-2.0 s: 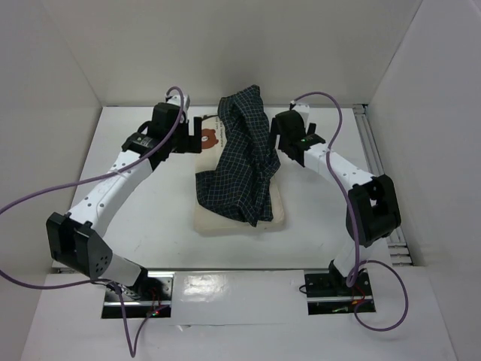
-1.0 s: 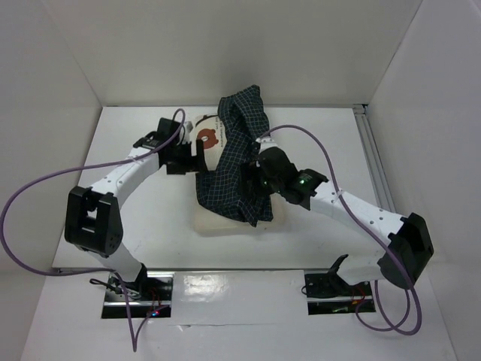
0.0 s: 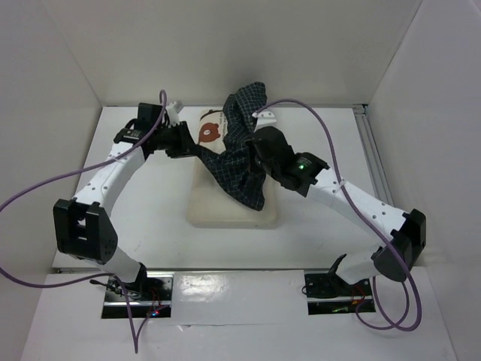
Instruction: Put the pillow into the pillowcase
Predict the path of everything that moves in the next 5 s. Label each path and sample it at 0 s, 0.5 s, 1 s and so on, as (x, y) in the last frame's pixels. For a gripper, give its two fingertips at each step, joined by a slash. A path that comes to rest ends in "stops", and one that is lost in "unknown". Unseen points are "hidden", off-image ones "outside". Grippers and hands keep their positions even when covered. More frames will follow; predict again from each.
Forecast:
cream pillow with bear print: (234, 169) (234, 169) (234, 169) (234, 169) (234, 169) (234, 169) (234, 169) (234, 169) (234, 169) (285, 175) (283, 178)
dark checked pillowcase: (241, 149) (257, 140) (253, 143) (253, 146) (253, 144) (240, 89) (192, 96) (143, 104) (94, 112) (133, 124) (196, 170)
robot's left gripper: (196, 155)/(202, 153) (199, 157)/(212, 151) (203, 166)/(217, 167) (209, 167)/(226, 177) (223, 162)/(223, 162) (201, 72)/(201, 72) (125, 95)/(125, 95) (104, 92)/(104, 92) (50, 31)/(50, 31) (187, 73)/(187, 73) (232, 132)/(241, 130)
robot's right gripper: (249, 157)/(249, 157) (270, 125)/(270, 125) (264, 133)/(264, 133) (261, 138)/(261, 138) (265, 137)/(265, 137) (268, 77)/(268, 77) (187, 210)/(200, 195) (256, 154)/(280, 153) (255, 191)/(266, 192) (313, 177)/(323, 182) (295, 154)/(318, 162)

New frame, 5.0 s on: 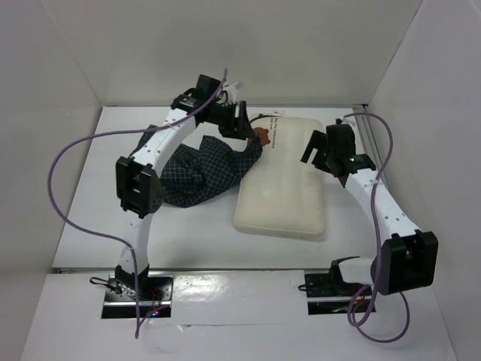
cream pillow with bear print: (283, 178) (283, 178) (297, 174) (312, 169) (322, 175) stops
dark checked pillowcase: (196, 170) (192, 170) (194, 170) (195, 171) (195, 171) (197, 171) (201, 172) (199, 173) (196, 173) (197, 163) (196, 152)
robot's left gripper: (244, 138)/(254, 136) (184, 142)/(201, 136) (211, 144)/(211, 144) (202, 115)/(202, 115) (200, 137)/(217, 133) (215, 149)/(215, 149) (238, 187)/(238, 187) (171, 179)/(195, 173) (131, 197)/(149, 181) (145, 165)/(145, 165) (133, 131)/(134, 130)
robot's right gripper: (303, 157)/(326, 166) (254, 161)/(278, 162) (246, 185)/(270, 182) (274, 186)/(274, 186) (292, 176)/(316, 181) (283, 173)/(308, 178) (288, 169)/(312, 174) (258, 160)/(282, 161) (206, 143)/(227, 140) (211, 141)/(211, 141) (227, 132)/(227, 132)

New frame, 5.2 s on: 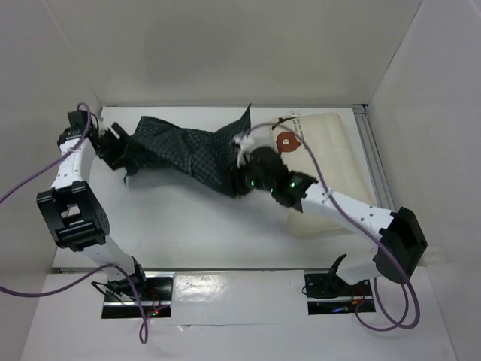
cream pillow with bear print: (322, 175) (322, 175) (322, 175) (322, 175) (322, 175) (322, 175) (322, 175) (322, 175) (322, 175) (322, 174) (306, 189)
dark checked pillowcase: (194, 150) (203, 165) (203, 166) (205, 167) (206, 176) (204, 179) (198, 178) (198, 178) (199, 178) (213, 181) (208, 180)
robot's left gripper: (131, 162)/(143, 148) (169, 156)/(183, 152) (190, 176)/(208, 176) (190, 180)/(190, 180) (191, 183)/(191, 183) (193, 176)/(201, 176) (198, 177)/(217, 185) (196, 182)/(209, 189) (203, 180)/(203, 180) (199, 157)/(199, 157) (203, 164)/(203, 164)
robot's right gripper: (220, 185)/(228, 180) (257, 176)/(265, 175) (226, 189)/(246, 185) (226, 207)/(226, 207) (227, 223)/(248, 217) (243, 167)/(266, 167) (267, 166)/(291, 170) (270, 166)/(294, 170) (271, 152)/(295, 155) (284, 146)/(287, 147) (293, 145)/(293, 145)

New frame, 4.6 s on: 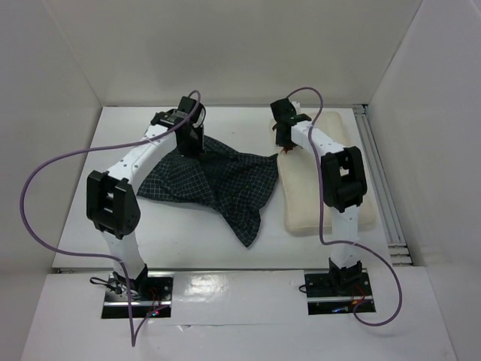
cream pillow with bear print: (321, 174) (304, 191) (287, 208) (281, 214) (283, 211) (285, 211) (276, 217) (277, 204) (290, 200) (301, 192) (286, 197)
dark checked pillowcase: (213, 181) (208, 180) (203, 178) (201, 177) (201, 177) (201, 178) (198, 174) (194, 166) (201, 168) (203, 168) (200, 170)
robot's left gripper: (200, 158)/(200, 158) (203, 164)/(203, 164) (196, 163)/(196, 163) (197, 168)/(197, 168) (197, 169)/(197, 169) (196, 168)/(196, 168) (195, 168)/(195, 168) (196, 178)/(196, 178) (203, 153)/(203, 153) (205, 158)/(205, 158) (208, 155)/(208, 155)
robot's right gripper: (286, 145)/(287, 145) (292, 145)/(292, 145) (248, 208)/(248, 208) (228, 192)/(250, 180) (233, 189)/(233, 189) (251, 173)/(251, 173) (231, 204)/(231, 204) (230, 171)/(230, 171) (250, 174)/(250, 174) (269, 154)/(269, 154) (235, 169)/(235, 169)

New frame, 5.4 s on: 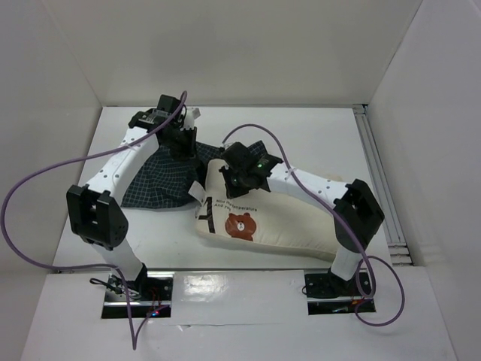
cream pillow with bear print: (274, 213) (270, 221) (265, 220) (266, 205) (268, 198) (270, 194) (272, 190) (279, 182) (283, 176) (286, 175) (290, 175)
dark checked pillowcase: (192, 176) (186, 182) (182, 182) (183, 174) (189, 167) (198, 161) (207, 153) (208, 143) (207, 144) (212, 143) (216, 143)
robot's left gripper: (199, 164)/(199, 164) (194, 175)/(194, 175) (189, 188)/(189, 188) (189, 192)/(189, 192) (194, 187)/(194, 187) (208, 161)/(208, 161) (193, 158)/(211, 153) (197, 198)/(209, 191) (223, 186)/(235, 179) (231, 181)/(243, 174) (242, 178)/(244, 176)
robot's right gripper: (228, 196)/(228, 196) (227, 214)/(227, 214) (214, 214)/(214, 214) (220, 177)/(220, 177) (227, 166)/(227, 166) (224, 153)/(245, 151) (225, 196)/(235, 188) (246, 158)/(246, 158) (244, 162)/(244, 162) (248, 154)/(248, 154) (248, 154)/(248, 154)

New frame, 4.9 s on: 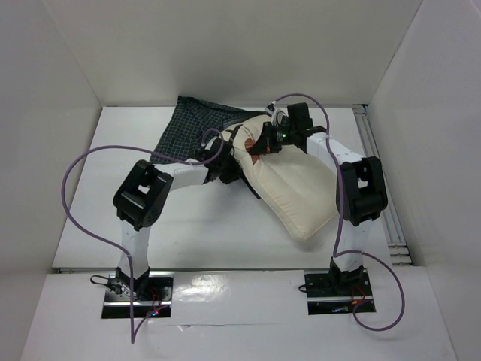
cream pillow with bear print: (290, 174) (287, 178) (275, 185) (264, 199) (261, 213) (272, 216) (273, 216) (278, 214) (285, 214) stops
dark checked pillowcase: (216, 143) (214, 144) (201, 149) (190, 154) (187, 157) (206, 157) (208, 157) (212, 158) (214, 160) (214, 160) (216, 156)
robot's left gripper: (238, 178)/(244, 174) (241, 179)/(241, 179) (229, 193)/(229, 193) (210, 206)/(210, 206) (206, 209)/(206, 209) (182, 186)/(194, 176) (187, 188)/(197, 180) (201, 190)/(209, 184) (211, 196)/(219, 190) (217, 191)/(217, 191) (203, 175)/(203, 175)
robot's right gripper: (248, 153)/(248, 153) (247, 156)/(247, 156) (242, 155)/(242, 155) (225, 175)/(225, 175) (229, 181)/(229, 181) (235, 196)/(235, 196) (233, 196)/(233, 196) (238, 195)/(238, 195) (244, 192)/(244, 192) stops

